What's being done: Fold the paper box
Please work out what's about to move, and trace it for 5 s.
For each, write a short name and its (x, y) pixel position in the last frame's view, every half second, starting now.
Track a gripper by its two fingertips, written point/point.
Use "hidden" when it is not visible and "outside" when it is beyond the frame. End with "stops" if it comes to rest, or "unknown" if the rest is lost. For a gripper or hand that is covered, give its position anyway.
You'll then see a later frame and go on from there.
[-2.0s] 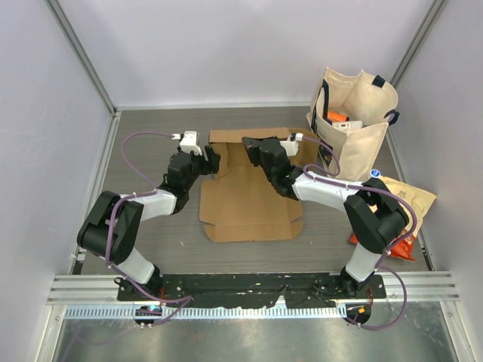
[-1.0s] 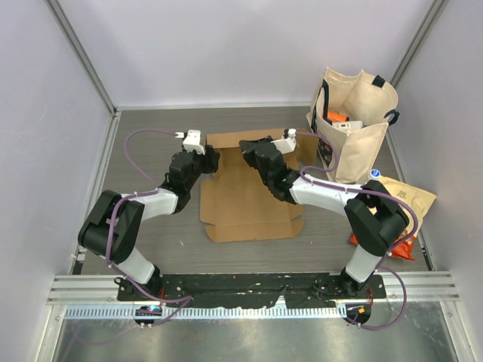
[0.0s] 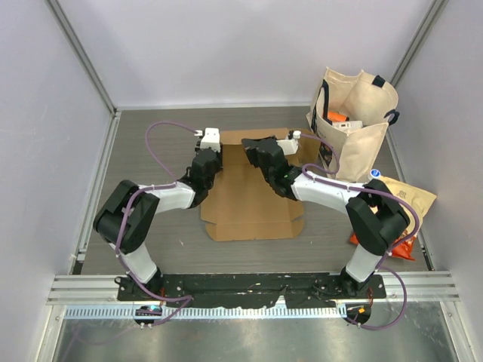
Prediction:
brown cardboard box: (254, 184) (253, 184) (250, 185) (244, 185) (237, 184) stops
robot's left gripper: (210, 151)/(219, 151) (210, 159)/(218, 159) (207, 158)/(209, 158) (188, 173)/(208, 170) (167, 164)/(184, 151) (173, 159)/(187, 147) (168, 156)/(185, 148) (186, 176)/(203, 173) (185, 172)/(200, 169) (189, 165)/(197, 164) (190, 164)/(192, 164)
robot's right gripper: (243, 142)/(243, 142) (242, 142)/(242, 143) (240, 144)/(240, 144) (237, 143)/(237, 144) (229, 142)/(229, 143) (219, 145)/(223, 151) (250, 139)/(265, 143) (267, 146)/(283, 144) (265, 137)/(282, 137) (255, 131)/(264, 134) (255, 132)/(257, 134)

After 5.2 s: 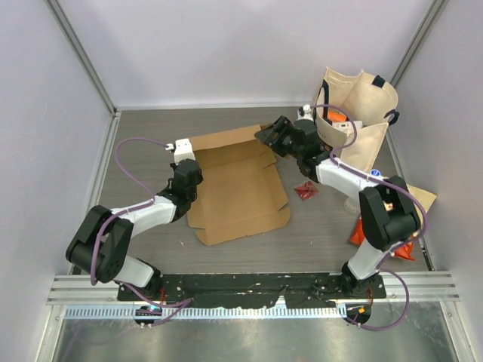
robot's right gripper: (256, 135)/(266, 142) (274, 166)/(282, 167) (281, 179)/(284, 180) (272, 159)/(281, 160) (267, 161)/(278, 161) (259, 157)/(266, 157) (248, 166)/(256, 166) (276, 148)/(293, 145) (280, 139)/(290, 134) (273, 149)/(273, 149) (263, 149)/(264, 149)

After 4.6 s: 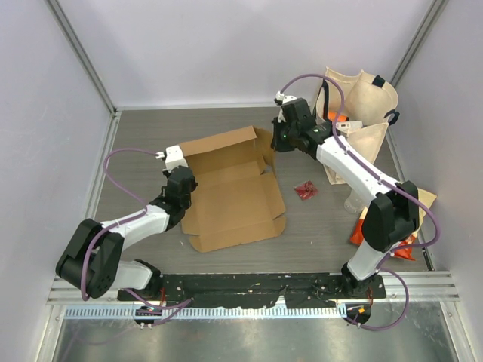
robot's left gripper: (184, 170)/(185, 170) (179, 172)/(192, 168) (183, 175)/(196, 170) (253, 199)/(257, 200) (269, 195)/(269, 195) (266, 194)/(267, 194) (271, 187)/(278, 187) (269, 188)/(272, 188) (268, 192)/(277, 192) (258, 171)/(277, 173) (264, 167)/(264, 167)
robot's right gripper: (272, 146)/(272, 146) (265, 150)/(266, 150) (267, 154)/(267, 154) (268, 155)/(268, 155) (267, 155)/(268, 155) (272, 152)/(272, 152) (273, 153)/(273, 153) (271, 146)/(271, 146) (270, 157)/(271, 157) (270, 158)/(271, 158) (262, 156)/(273, 158)

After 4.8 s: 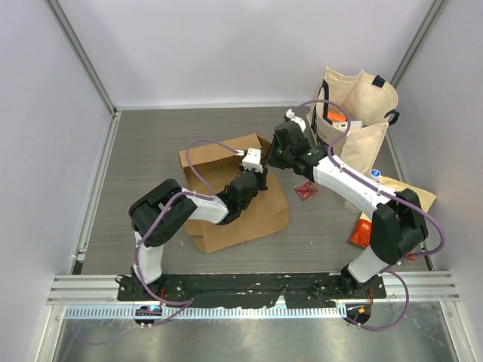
brown cardboard box: (232, 192) (228, 191) (225, 191) (224, 190) (220, 189) (220, 189) (219, 190) (218, 191) (223, 189) stops
robot's left gripper: (264, 167)/(266, 167) (253, 167)/(254, 167) (245, 167)/(246, 167) (241, 165)/(242, 165) (217, 170)/(230, 173) (170, 181)/(190, 176) (159, 178)/(179, 170) (163, 171)/(168, 168) (171, 167)/(173, 167) (172, 167)/(174, 166) (173, 168)/(182, 165)
robot's right gripper: (266, 159)/(268, 160) (276, 146)/(288, 145) (257, 161)/(265, 153) (242, 158)/(248, 148) (232, 157)/(239, 147) (228, 155)/(235, 146) (227, 147)/(227, 146) (232, 151)/(232, 151) (237, 148)/(242, 146) (239, 145)/(240, 145) (242, 159)/(254, 155)

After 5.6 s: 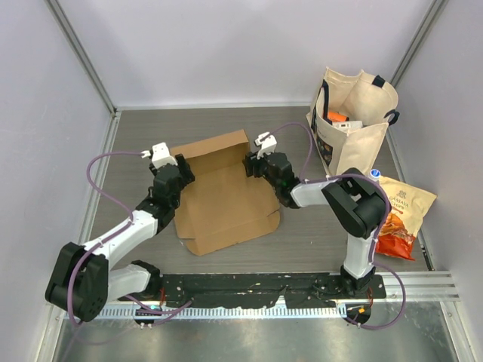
brown cardboard box: (222, 192) (222, 192) (222, 192) (223, 184) (224, 176) (228, 167) (213, 157) (185, 157) (178, 164) (198, 174) (210, 174)
robot's left gripper: (173, 169)/(188, 164) (174, 176)/(189, 170) (206, 202)/(215, 201) (241, 220)/(256, 231) (246, 219)/(255, 234) (246, 210)/(246, 210) (245, 183)/(245, 183) (199, 140)/(200, 139) (183, 130)/(183, 130) (184, 137)/(184, 137) (184, 139)/(184, 131)
robot's right gripper: (244, 160)/(256, 155) (237, 161)/(255, 156) (272, 196)/(289, 195) (277, 224)/(277, 224) (276, 213)/(276, 213) (275, 201)/(279, 203) (289, 169)/(305, 172) (249, 205)/(265, 196) (225, 177)/(240, 166) (241, 155)/(257, 145) (248, 141)/(249, 140)

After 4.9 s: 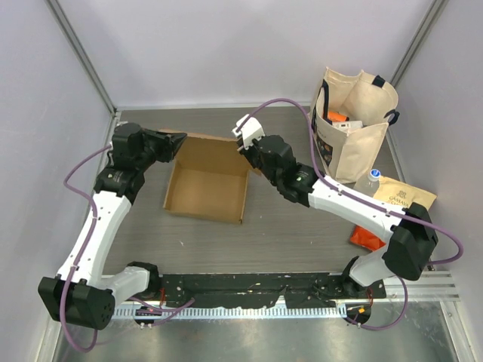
brown cardboard box: (209, 176) (217, 162) (221, 159) (221, 161) (222, 156) (220, 147) stops
robot's left gripper: (185, 135)/(185, 134) (155, 155)/(168, 144) (170, 138)/(187, 134) (170, 126)/(183, 128) (181, 129)/(182, 129) (174, 140)/(174, 139) stops
robot's right gripper: (246, 143)/(250, 139) (262, 136)/(262, 136) (267, 138)/(267, 138) (265, 139)/(265, 139) (264, 133)/(273, 123) (287, 163)/(308, 160) (297, 181)/(318, 183) (298, 180)/(318, 188) (301, 185)/(319, 195) (301, 189)/(310, 194) (310, 189)/(310, 189)

